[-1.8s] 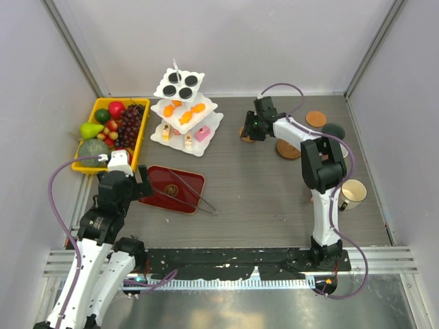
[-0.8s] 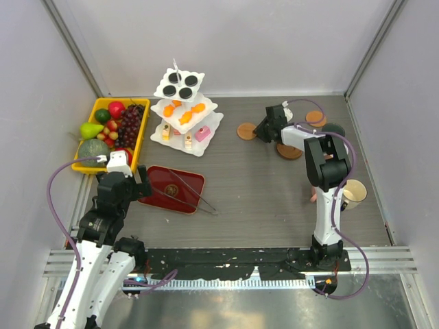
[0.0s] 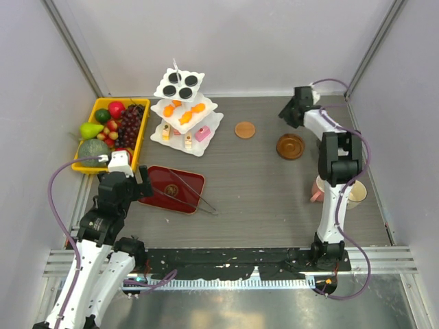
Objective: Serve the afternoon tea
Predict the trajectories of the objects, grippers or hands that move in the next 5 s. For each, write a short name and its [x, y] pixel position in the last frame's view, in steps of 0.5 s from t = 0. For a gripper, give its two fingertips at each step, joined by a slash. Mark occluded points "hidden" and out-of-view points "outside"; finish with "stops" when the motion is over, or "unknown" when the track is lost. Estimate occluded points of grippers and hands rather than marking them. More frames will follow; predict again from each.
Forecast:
light wooden coaster: hidden [316, 119] [316, 119] [289, 127] [264, 135] [251, 144] [238, 152] [235, 154] stops
dark brown wooden saucer: [290, 147] [290, 147] [290, 147] [290, 147] [290, 147] [290, 147] [290, 147] [290, 147] [290, 147] [290, 147] [283, 152]
robot's right gripper: [282, 116]/[289, 122] [311, 104]/[319, 112] [303, 111]/[309, 119] [283, 112]/[290, 119] [252, 135]/[260, 140] [233, 153]/[241, 157] [220, 152]/[228, 155] [243, 133]/[255, 136] [290, 145]/[302, 150] [289, 144]/[299, 149] [275, 143]/[285, 147]

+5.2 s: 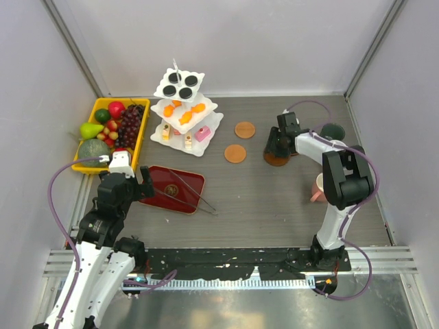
dark brown wooden saucer: [276, 155] [271, 164] [271, 163] [272, 163] [272, 163] [272, 163] [272, 163] [272, 163] [271, 163] [267, 162] [266, 162]
dark brown wooden saucer: [290, 145] hidden [290, 145] [290, 145] [290, 145] [282, 139] [277, 138] stops
robot's right gripper: [266, 153]/[276, 156] [261, 163]/[271, 166] [268, 149]/[279, 152] [287, 142]/[297, 146] [283, 141]/[291, 145] [272, 133]/[279, 137] [267, 130]/[273, 135] [279, 140]/[288, 145] [279, 164]/[287, 169] [275, 163]/[281, 166] [281, 150]/[293, 155]

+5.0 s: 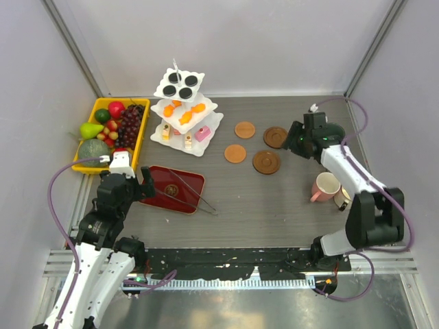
pink mug with cream interior: [324, 187] [324, 187] [322, 186] [320, 186] [317, 181] [284, 140] [256, 113] [248, 119] stops
robot's left gripper: [126, 181]/[152, 179] [128, 181]/[154, 180] [131, 181]/[157, 181] [131, 181]/[157, 181] [131, 181]/[157, 181] [130, 180]/[156, 179] [120, 152]/[149, 153] [116, 155]/[145, 155] stops
robot's right gripper: [283, 146]/[296, 152] [317, 153]/[342, 165] [322, 183]/[342, 196] [325, 190]/[335, 197] [328, 187]/[329, 188] [298, 137]/[299, 137] [264, 110]/[265, 110] [256, 118]/[257, 118] [256, 118]/[258, 118] [253, 119]/[258, 118] [252, 118]/[255, 118]

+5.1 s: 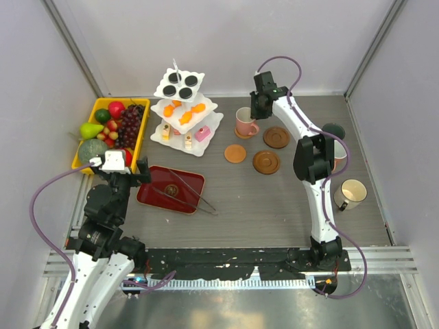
pink mug with white interior: [334, 155] hidden [334, 155] [334, 155] [334, 155] [307, 156] [263, 150] [237, 144] stops
robot's right gripper: [251, 118]/[256, 118] [263, 101]/[279, 102] [321, 137]/[339, 145] [327, 161]/[344, 170] [327, 165]/[335, 169] [320, 168]/[324, 170] [270, 156]/[274, 155] [244, 150]/[247, 149] [240, 150]/[243, 149] [240, 155]/[244, 152] [240, 156]/[251, 150]

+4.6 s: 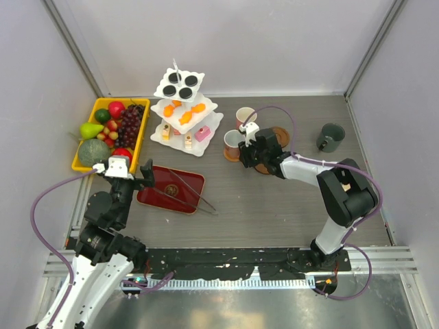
dark green mug: [331, 137] hidden hidden hidden [330, 136] [319, 131] [294, 121] [279, 123] [279, 126] [279, 130] [279, 130]
robot's right gripper: [240, 159]/[246, 155] [242, 155]/[258, 146] [300, 134]/[324, 140] [316, 146]/[333, 154] [320, 143]/[328, 147] [317, 143]/[321, 144] [290, 129]/[294, 129] [282, 138]/[286, 137] [282, 142]/[286, 141] [279, 142]/[289, 139] [300, 131]/[324, 133]

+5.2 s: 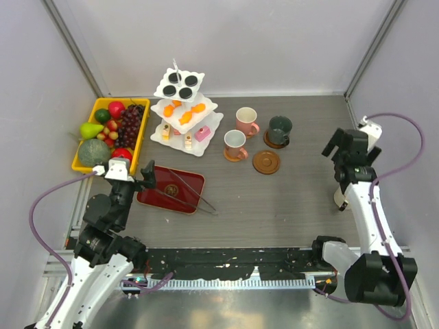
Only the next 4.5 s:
cream mug with black handle: [350, 195] [350, 195] [341, 190] [305, 167] [281, 156] [272, 157] [269, 156] stops
robot's right gripper: [332, 149]/[356, 162] [339, 177]/[354, 190] [336, 183]/[339, 186] [299, 161]/[303, 162] [266, 153]/[270, 153] [260, 156]/[264, 156] [257, 155]/[261, 155] stops

